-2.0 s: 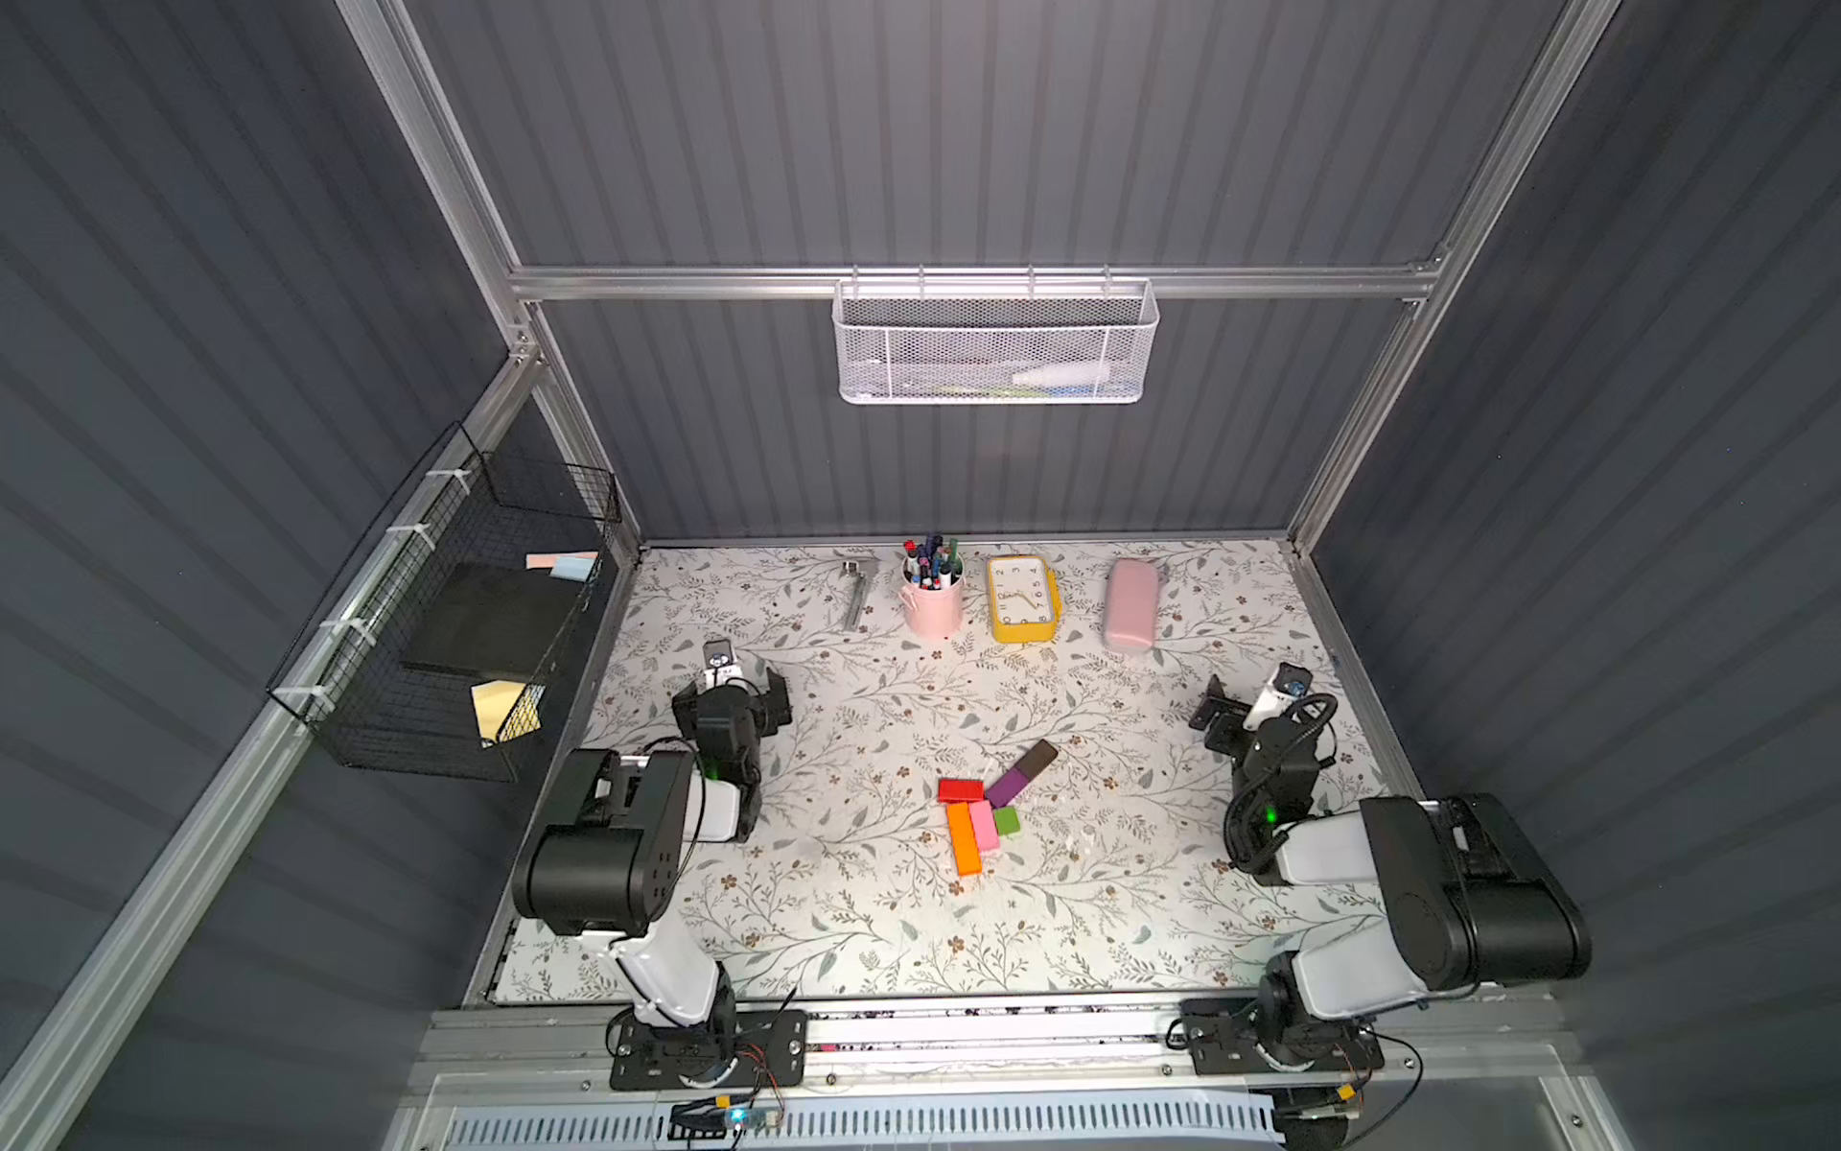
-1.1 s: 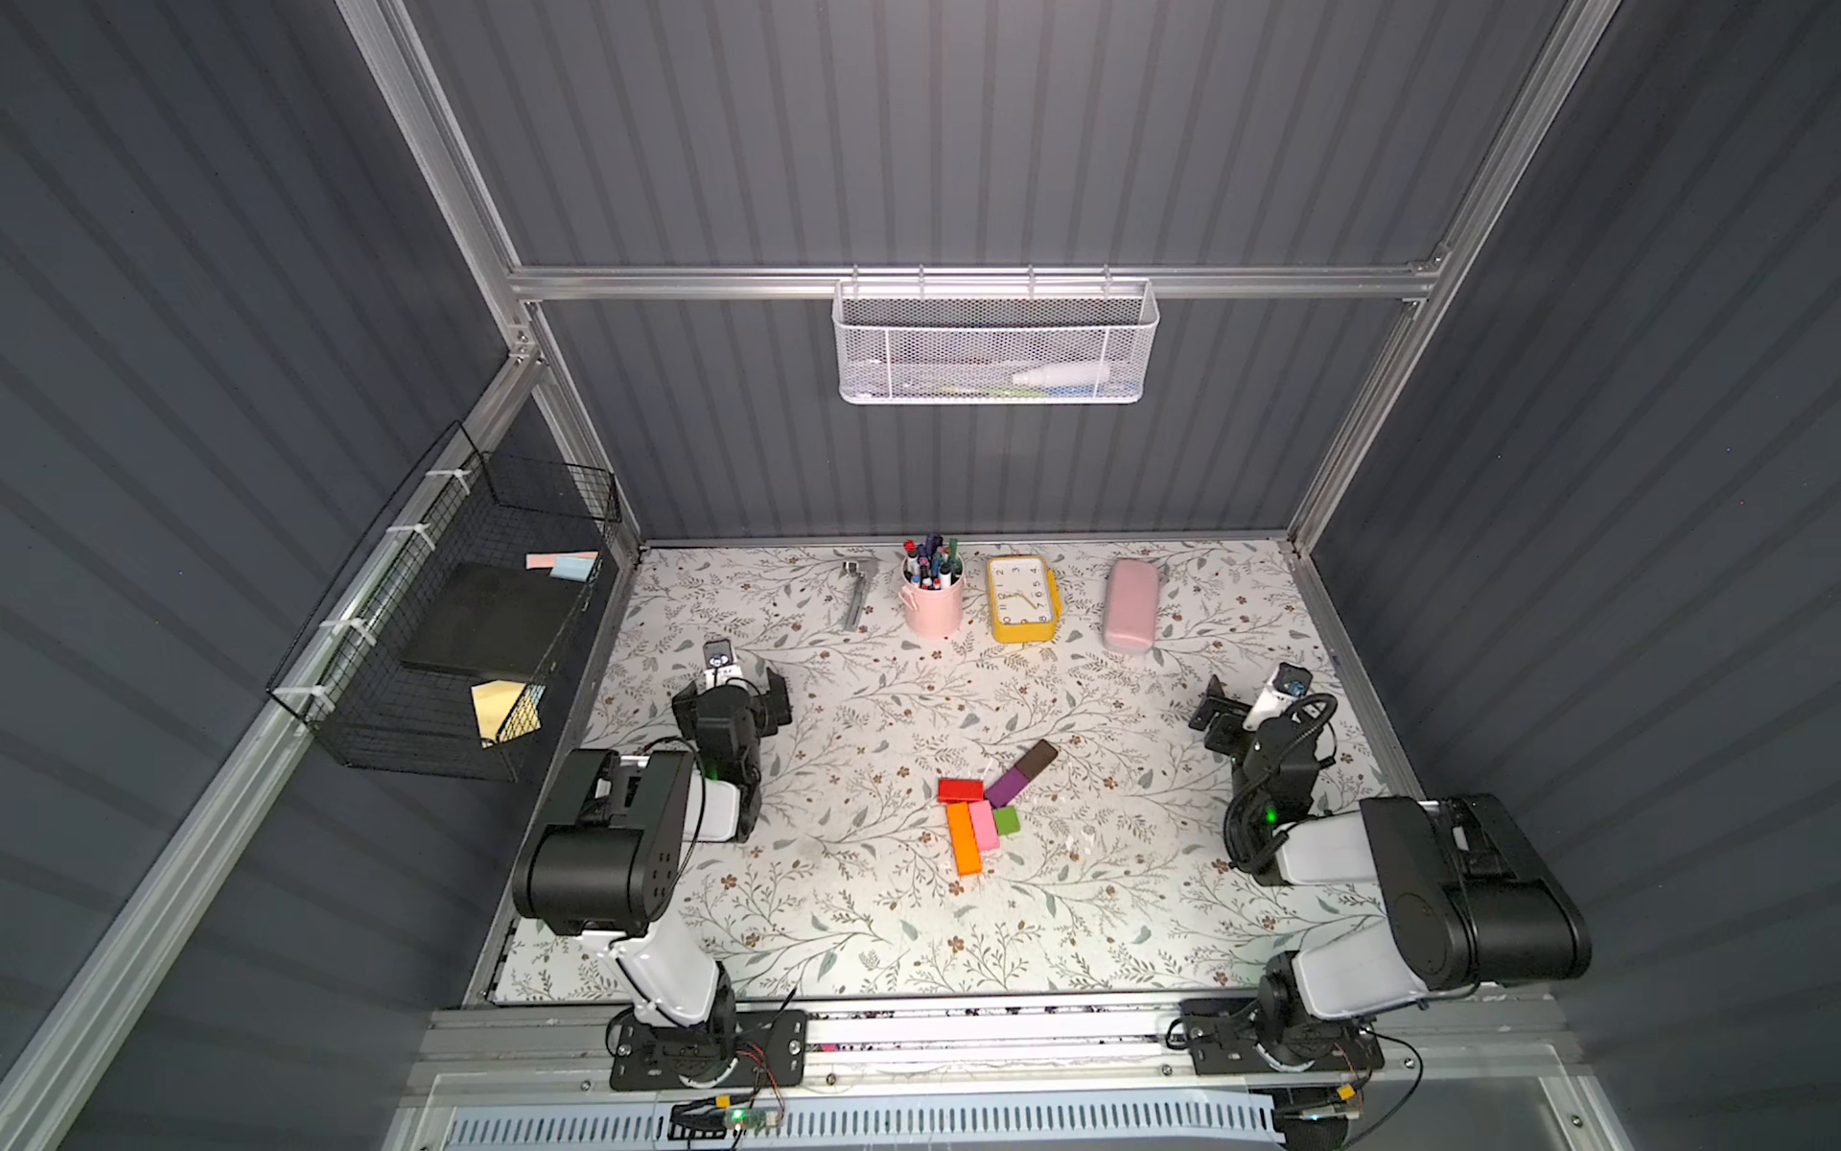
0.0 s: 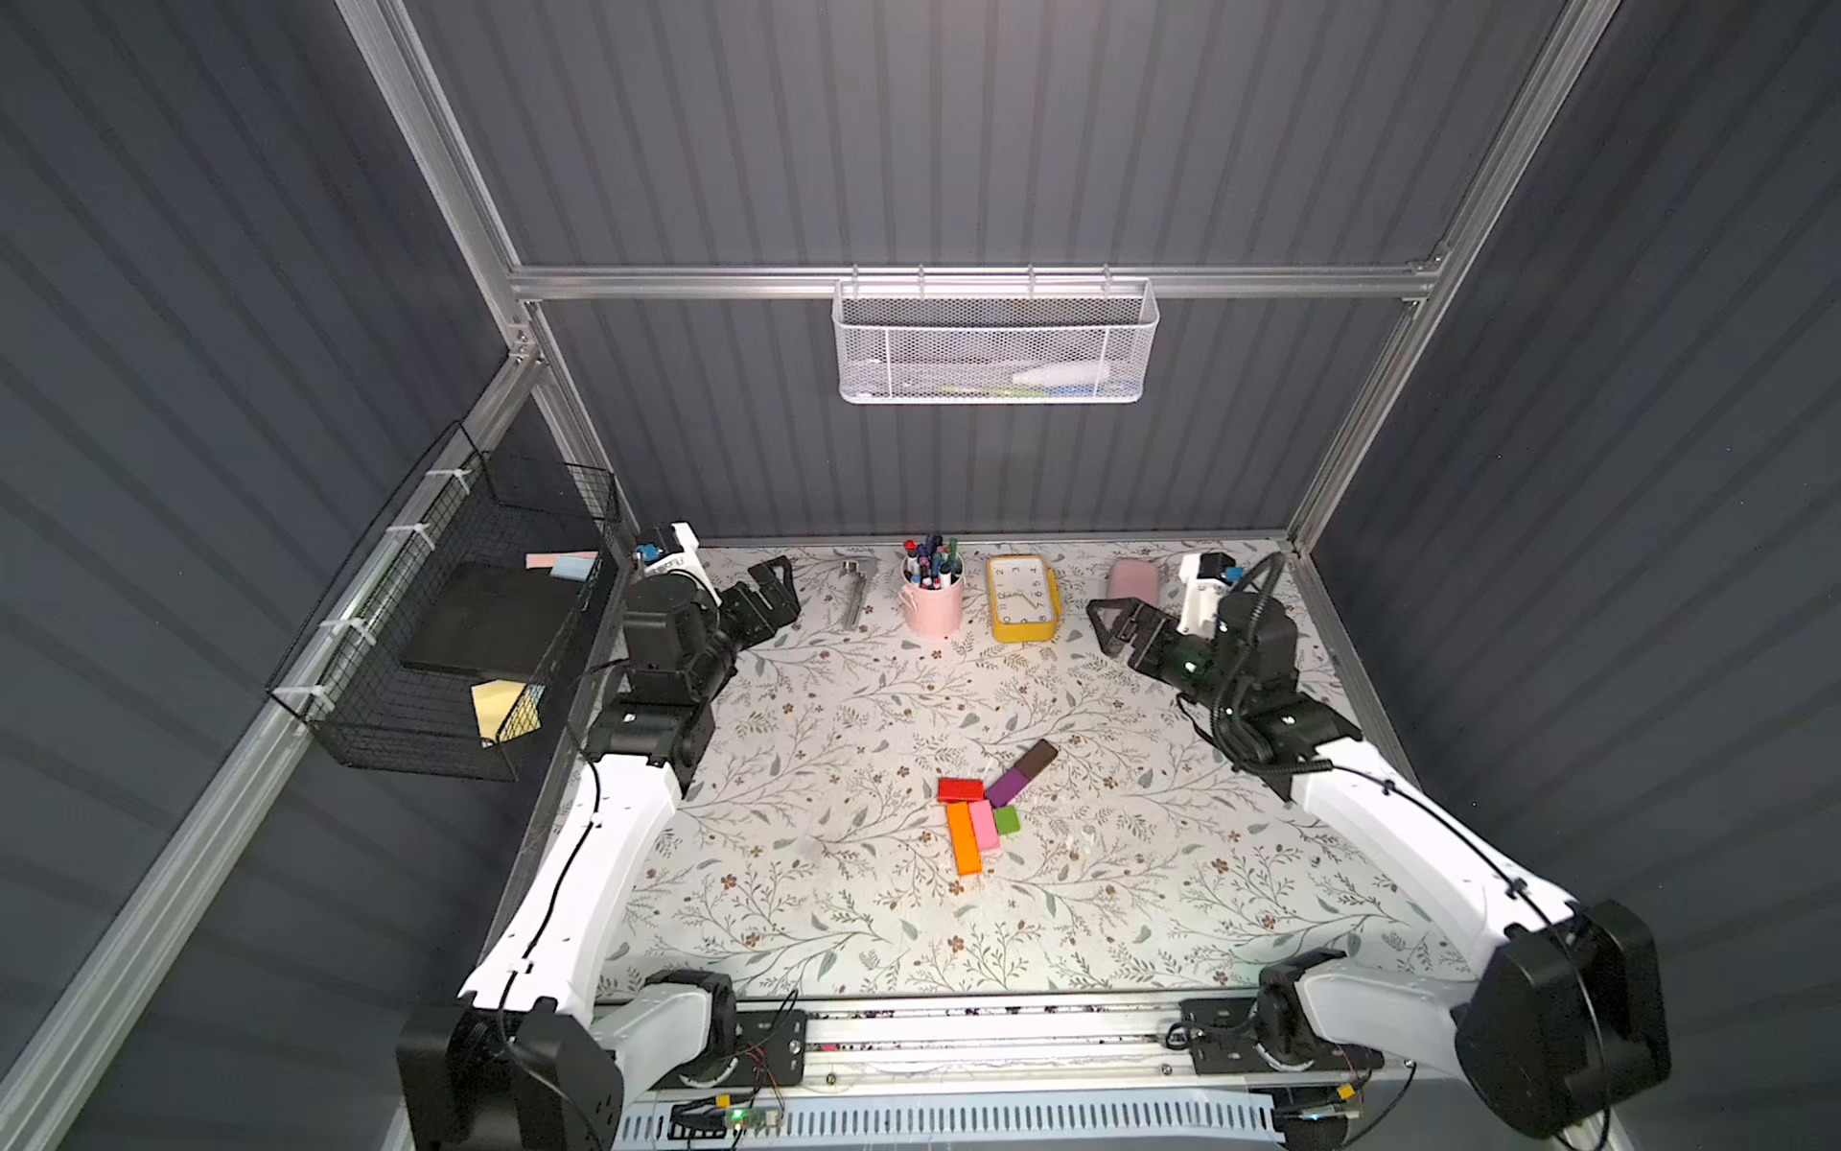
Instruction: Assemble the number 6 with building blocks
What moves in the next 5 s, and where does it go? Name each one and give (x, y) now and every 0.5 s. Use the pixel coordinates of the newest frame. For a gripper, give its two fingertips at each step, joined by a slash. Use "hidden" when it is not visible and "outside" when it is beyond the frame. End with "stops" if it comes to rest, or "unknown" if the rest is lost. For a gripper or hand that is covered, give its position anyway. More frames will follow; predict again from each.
brown block: (1036, 760) (1036, 760) (1036, 760) (1036, 760) (1036, 760) (1036, 760) (1036, 760) (1036, 760) (1039, 763) (1019, 729) (999, 706)
robot's left gripper: (726, 592)/(789, 563) (764, 630)/(833, 606) (775, 669)/(845, 645) (772, 670)/(843, 647) (765, 646)/(837, 626) stops
robot's right gripper: (1090, 606)/(1136, 627) (1013, 607)/(1075, 619) (1013, 702)/(1064, 704) (1029, 730)/(1082, 727) (1018, 749)/(1071, 745) (1001, 740)/(1054, 755) (1010, 758)/(1053, 776) (1020, 759)/(1046, 770) (1027, 760)/(1048, 767) (1016, 734)/(1036, 739) (982, 710)/(999, 722)

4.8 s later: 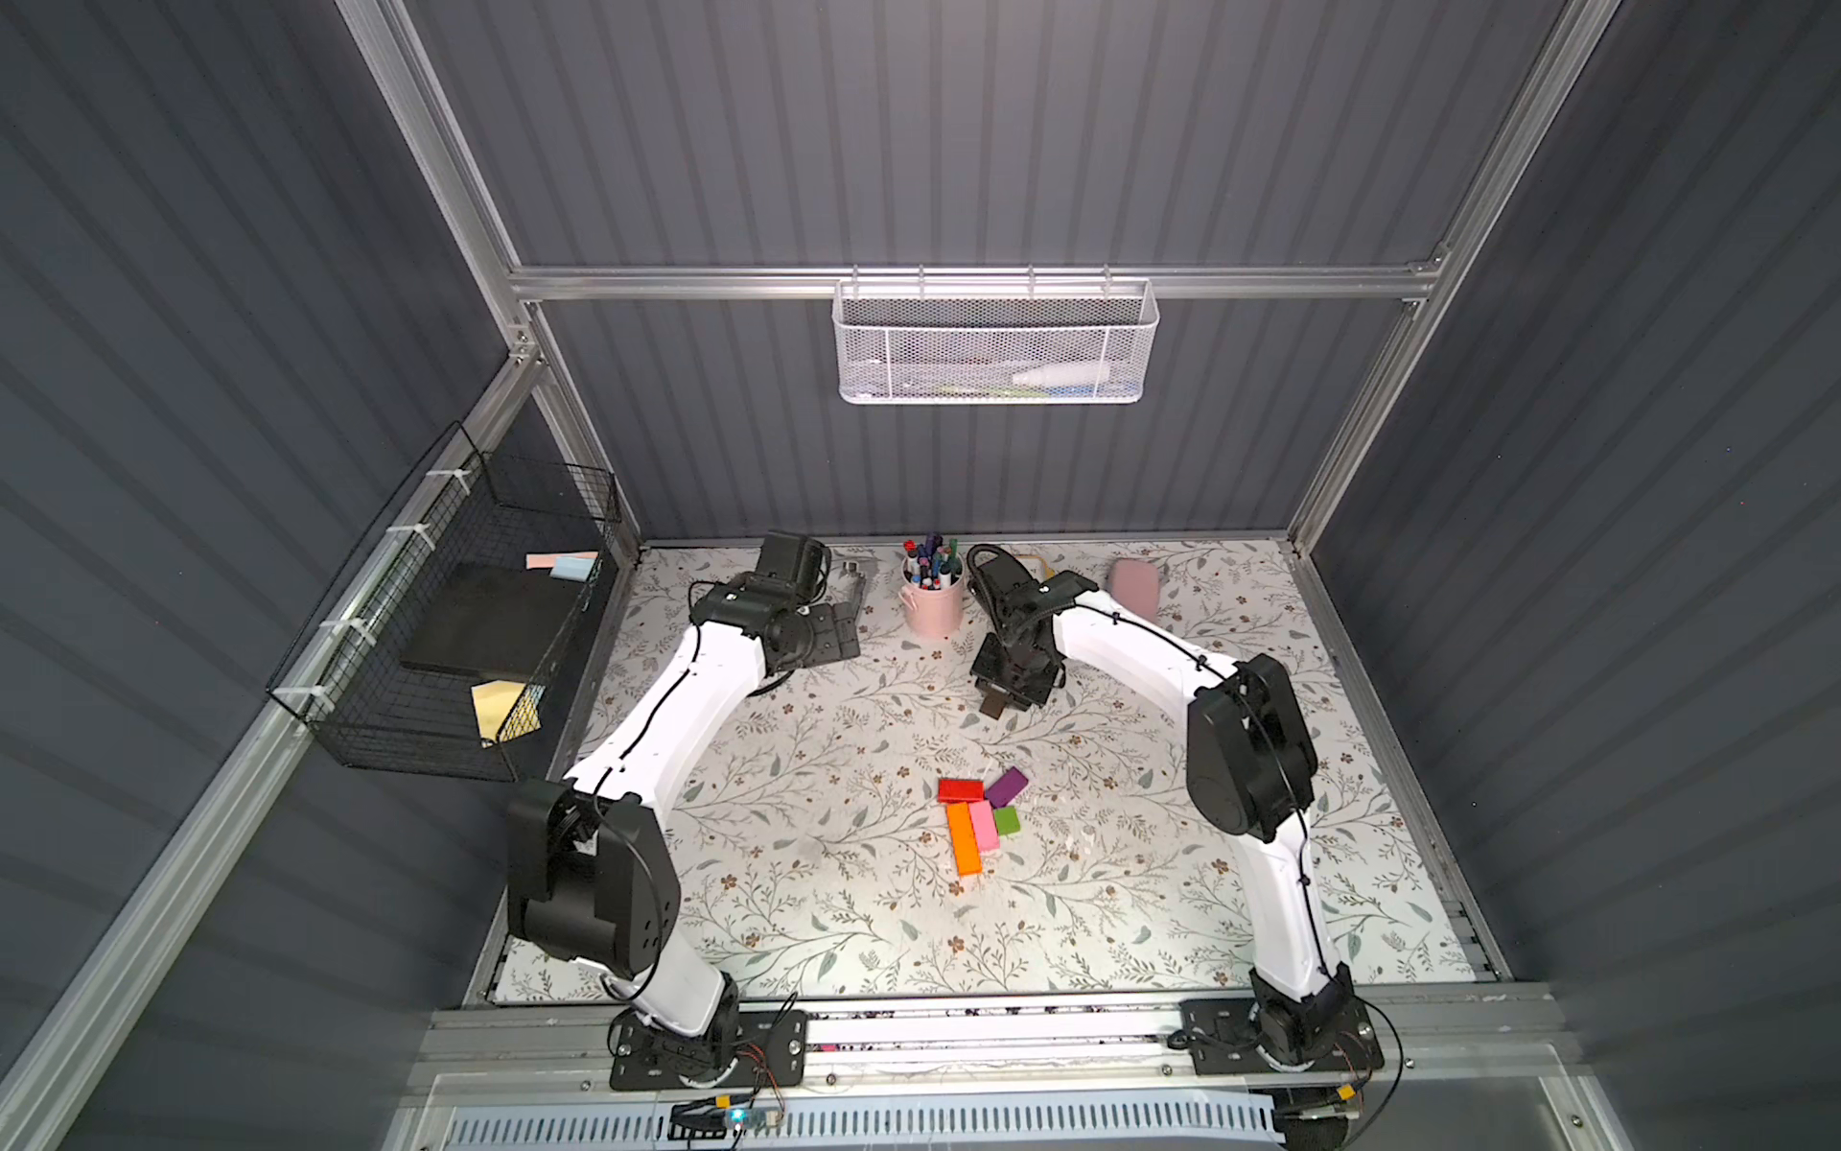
robot's right gripper: (985, 696)/(1003, 706) (994, 724)/(1007, 740) (989, 706)/(998, 723) (995, 694)/(1000, 713) (994, 694)/(999, 712) (996, 706)/(1001, 724) (993, 689)/(1001, 723) (987, 667)/(995, 702) (1039, 697)/(1057, 726) (1028, 765)/(1048, 793) (1008, 781)/(1028, 806)

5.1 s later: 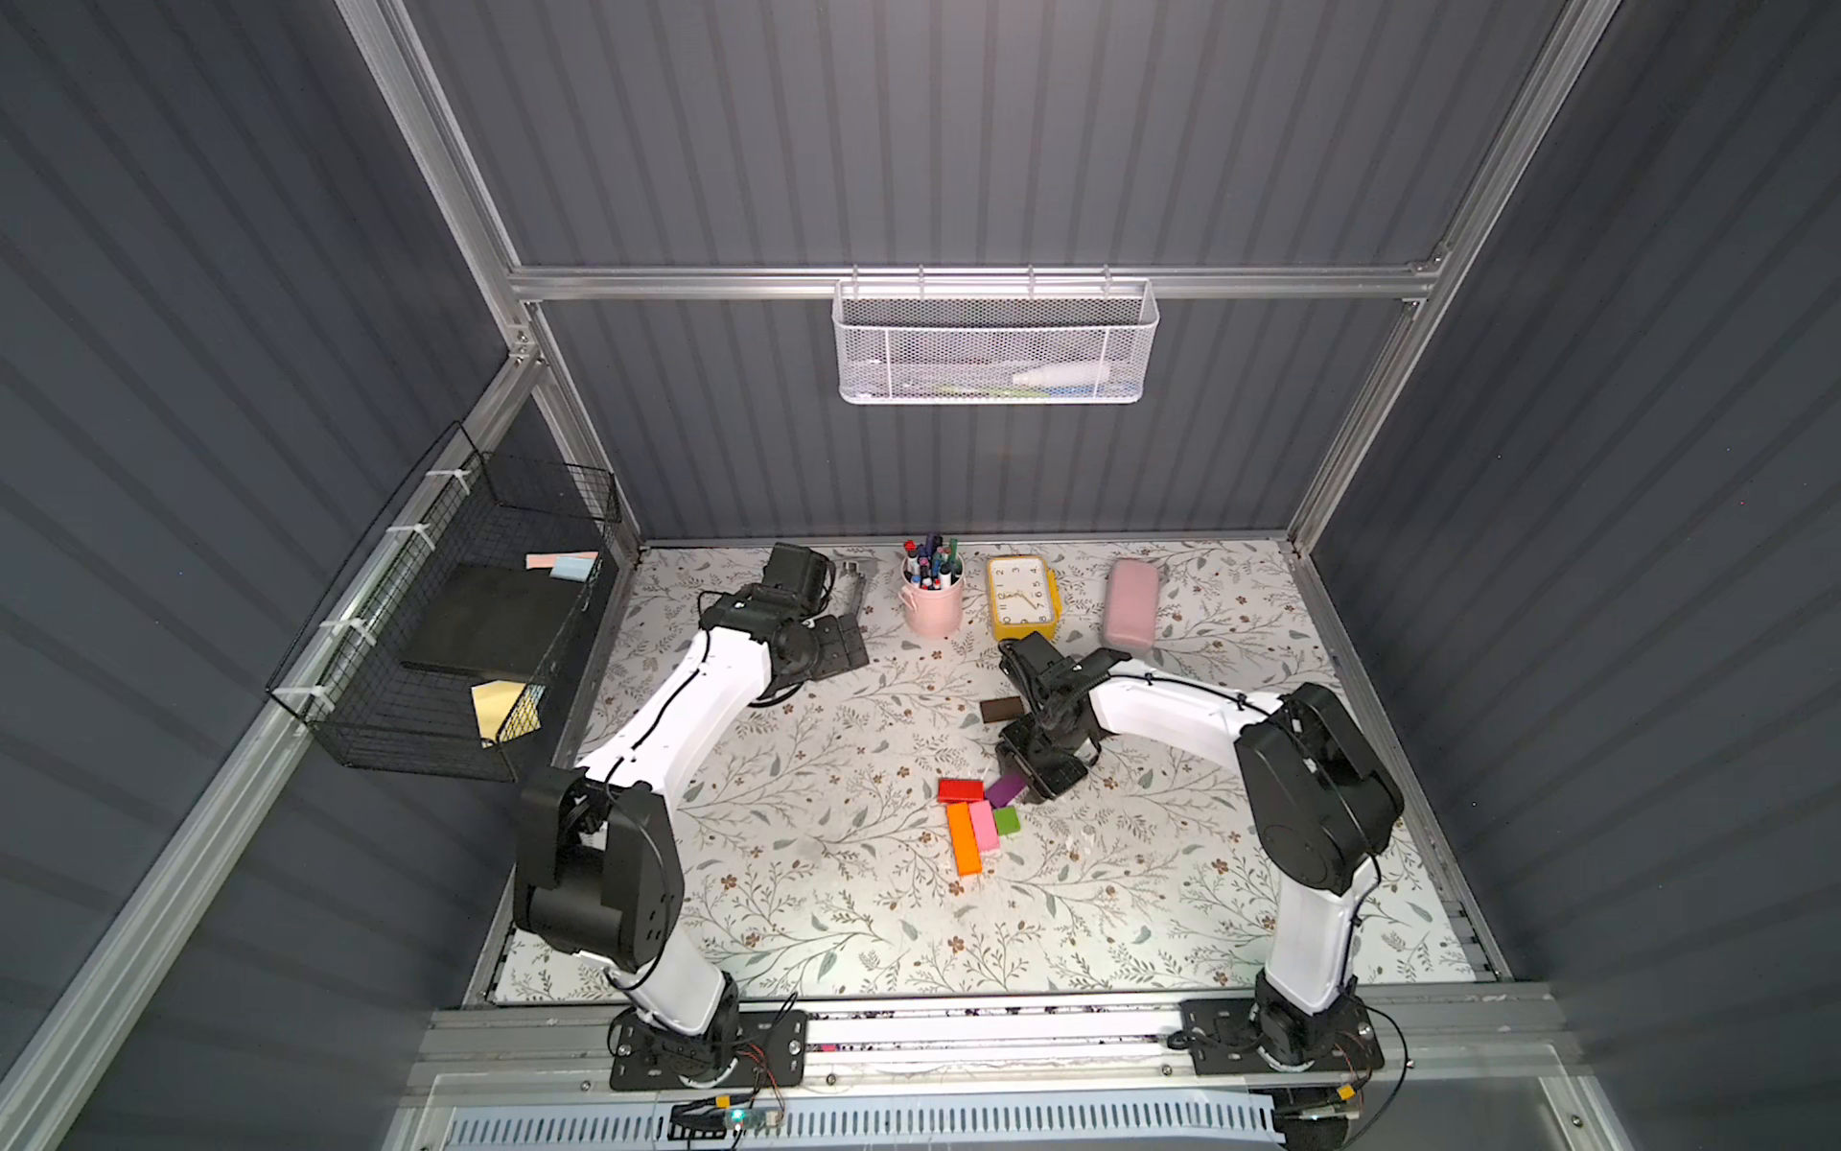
purple block: (1007, 786) (1005, 786) (1004, 786) (1004, 782) (984, 742) stops
robot's right gripper: (1004, 777)/(1024, 802) (993, 770)/(1013, 795) (994, 776)/(1011, 795) (999, 781)/(1014, 795) (973, 725)/(991, 735) stops

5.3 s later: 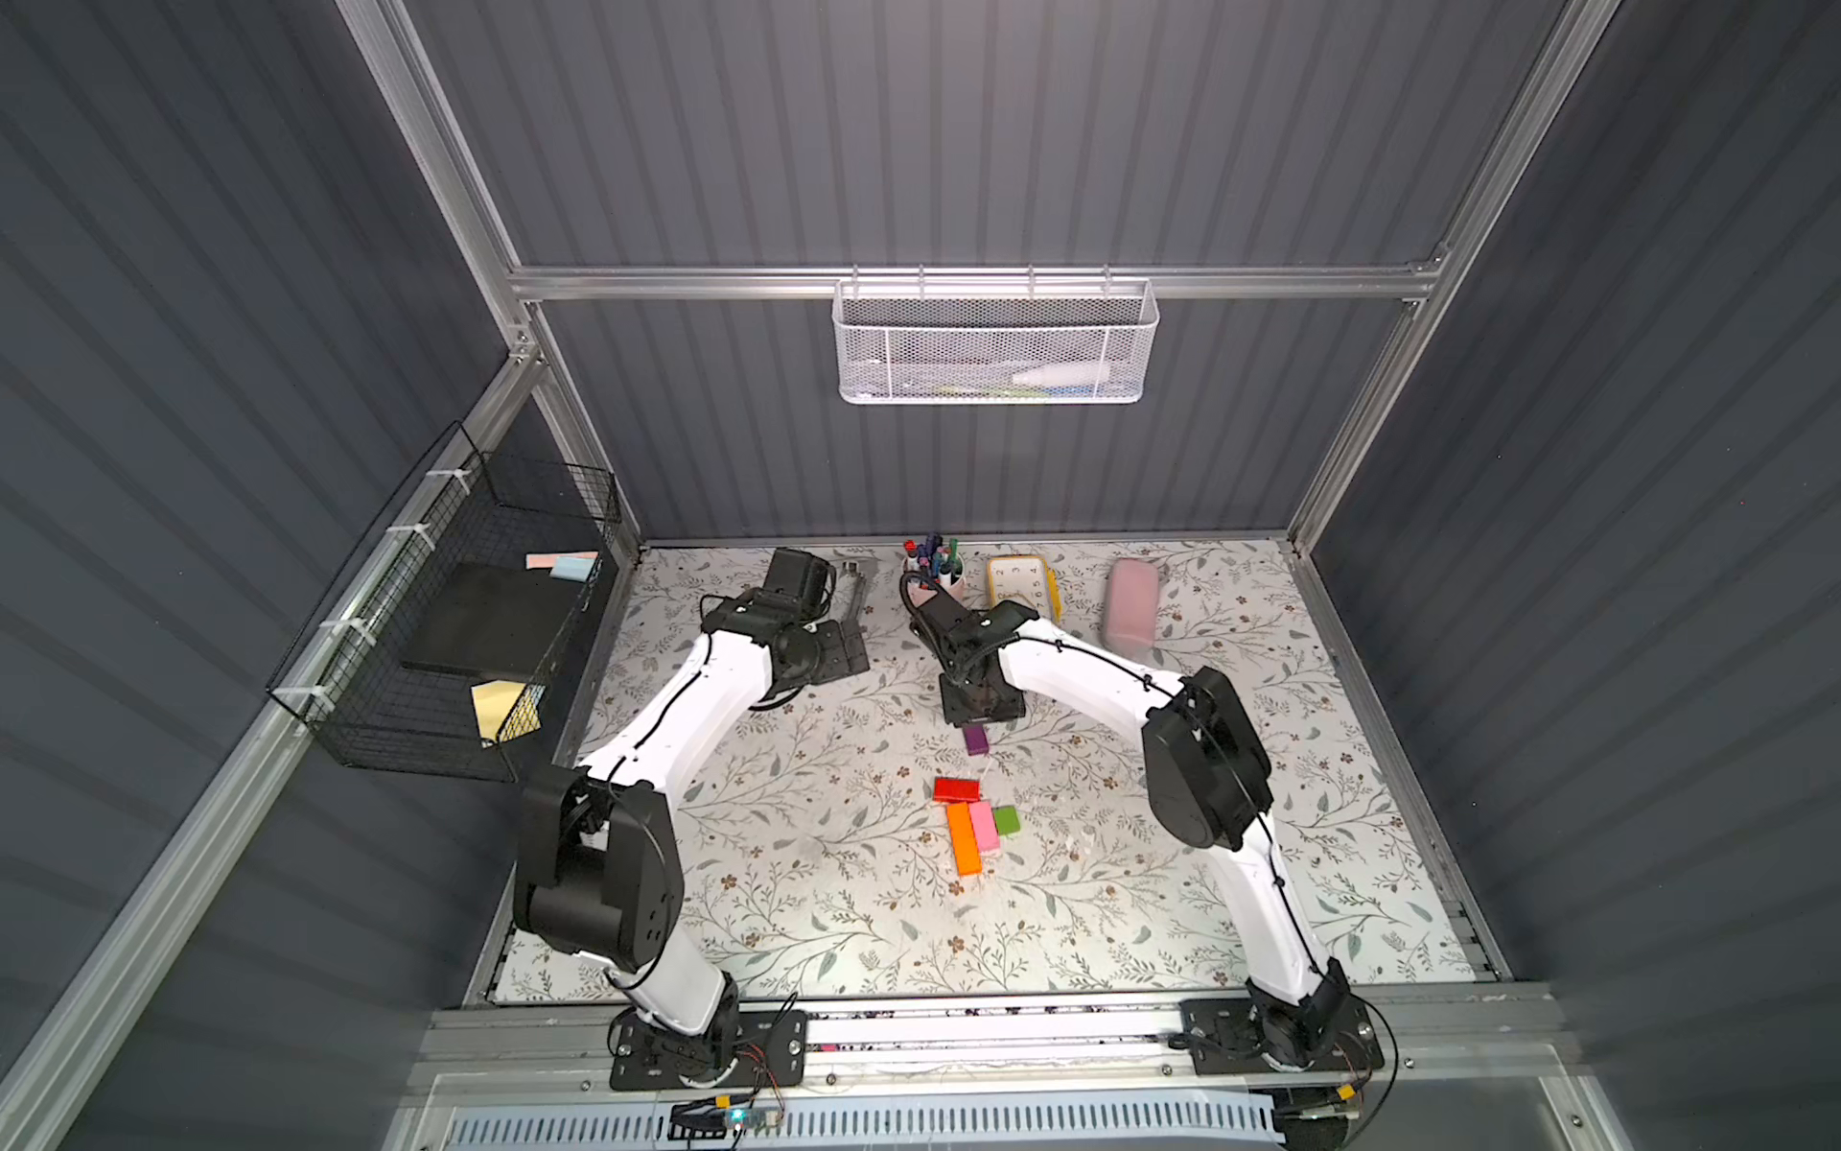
robot's left gripper: (788, 677)/(856, 657) (823, 689)/(889, 663) (903, 712)/(963, 679) (929, 729)/(983, 689) (925, 756)/(977, 714) (917, 757)/(969, 713) (907, 761)/(960, 716) stops
robot's right gripper: (965, 717)/(988, 714) (1009, 670)/(1032, 673) (1023, 679)/(1045, 680) (1016, 690)/(1038, 692) (1009, 697)/(1030, 697) (1006, 690)/(1026, 691) (998, 695)/(1018, 696) stops

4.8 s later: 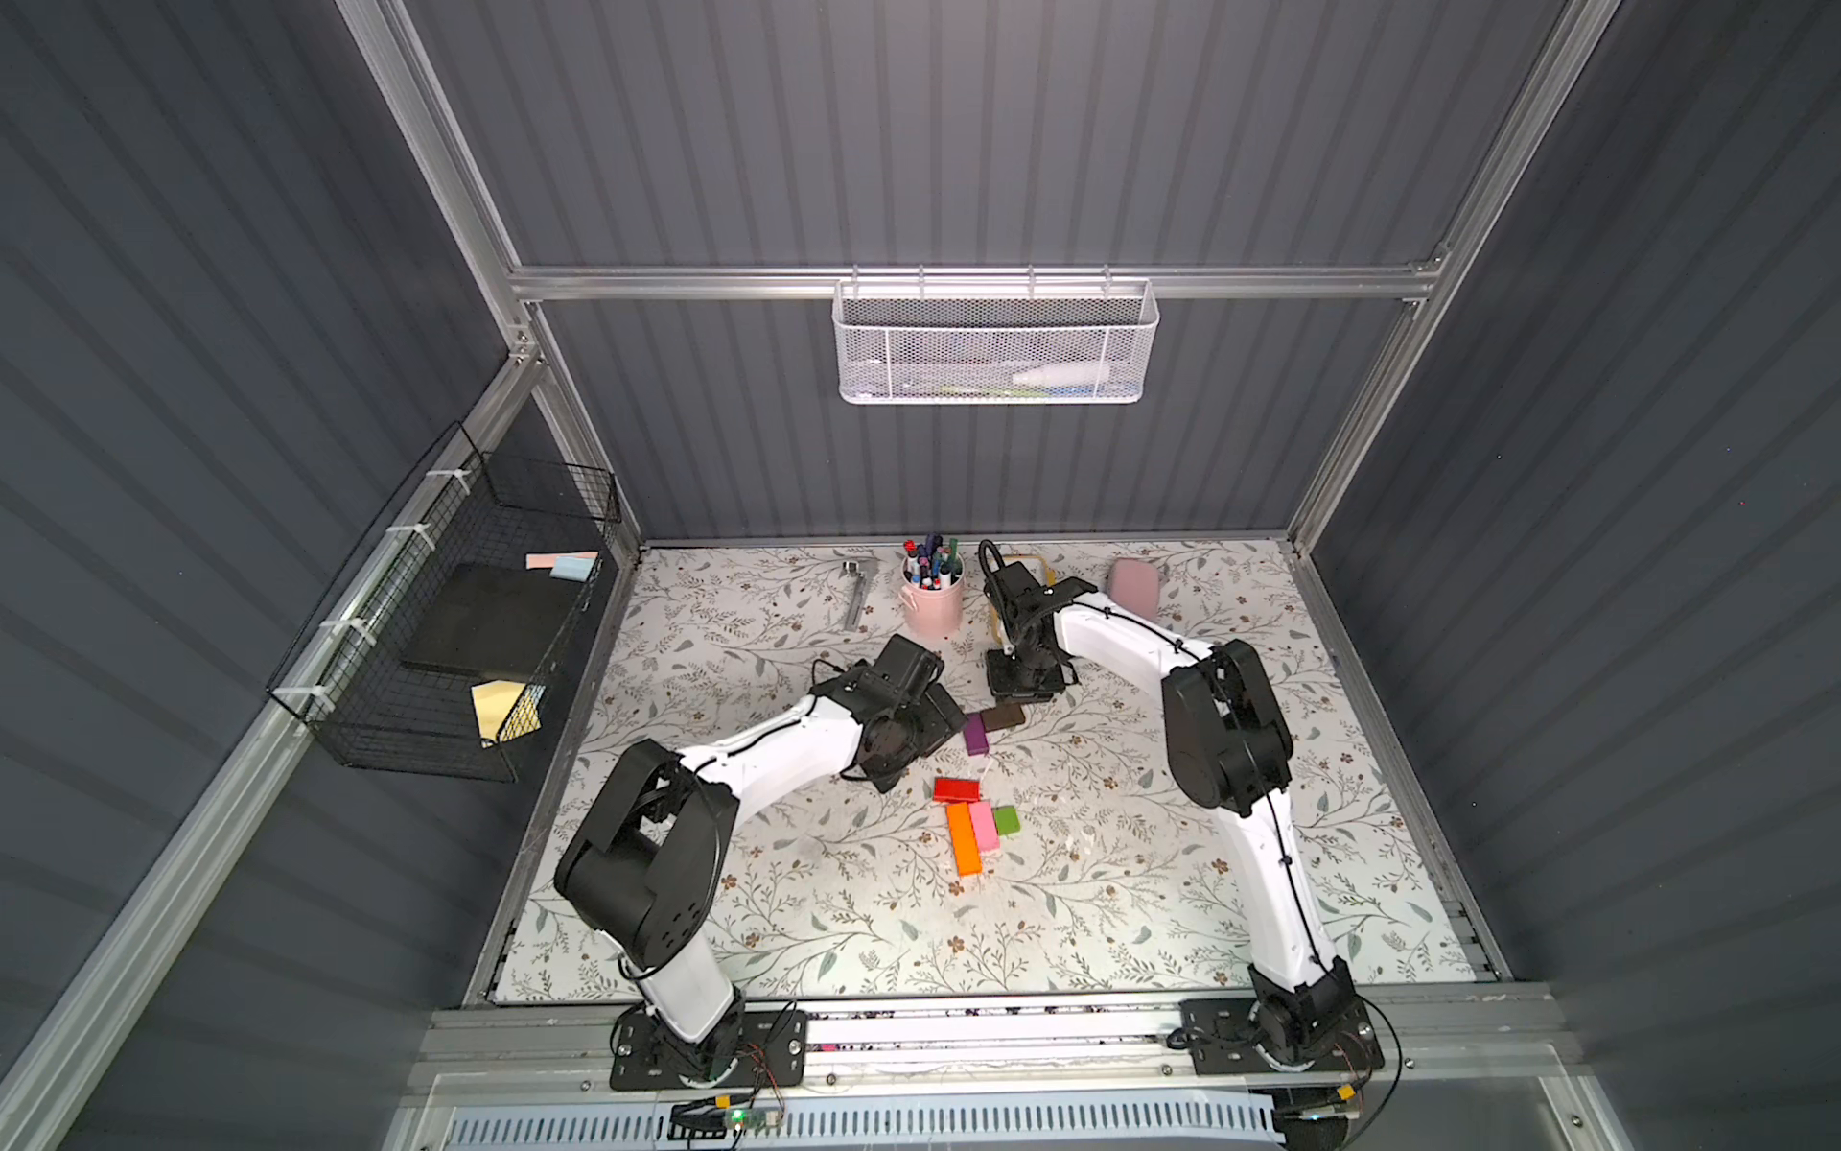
robot's left gripper: (904, 767)/(957, 722) (904, 767)/(957, 723) (903, 770)/(956, 725) (892, 762)/(943, 714) (854, 753)/(902, 700) (845, 749)/(895, 701) (825, 743)/(874, 695) stops
robot's right gripper: (995, 704)/(1014, 703) (992, 703)/(1021, 703) (997, 687)/(1035, 690) (1003, 696)/(1040, 700) (978, 741)/(1016, 739) (951, 761)/(989, 758) (949, 747)/(988, 746) (954, 776)/(992, 772) (949, 783)/(987, 781) (934, 783)/(977, 780) (926, 787)/(973, 782)

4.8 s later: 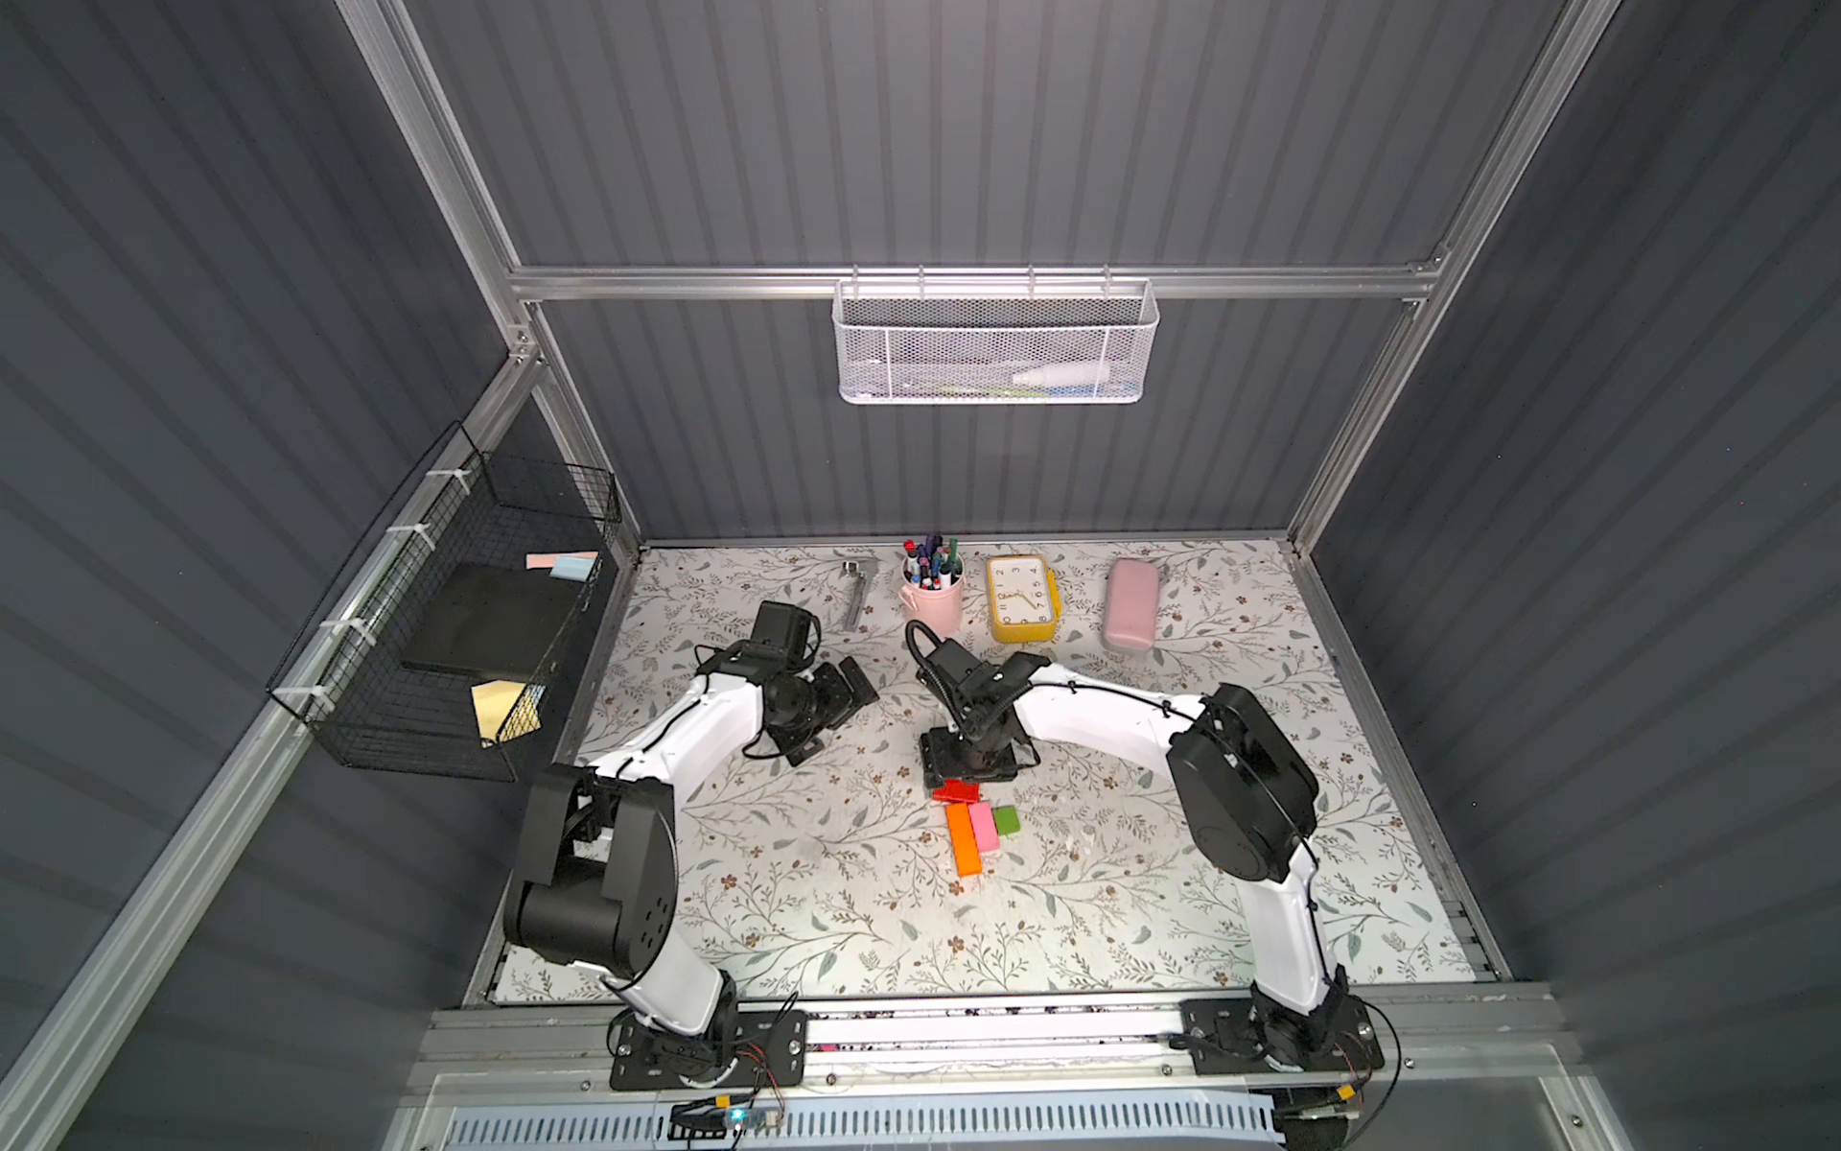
red block: (958, 788) (958, 790) (958, 791) (958, 794) (958, 792) (961, 791) (967, 780) (995, 788) stops
robot's right gripper: (926, 784)/(972, 779) (924, 783)/(970, 777) (925, 792)/(971, 784) (918, 805)/(968, 793) (937, 803)/(967, 796) (947, 798)/(966, 794) (955, 784)/(974, 780) (983, 790)/(1003, 787) stops

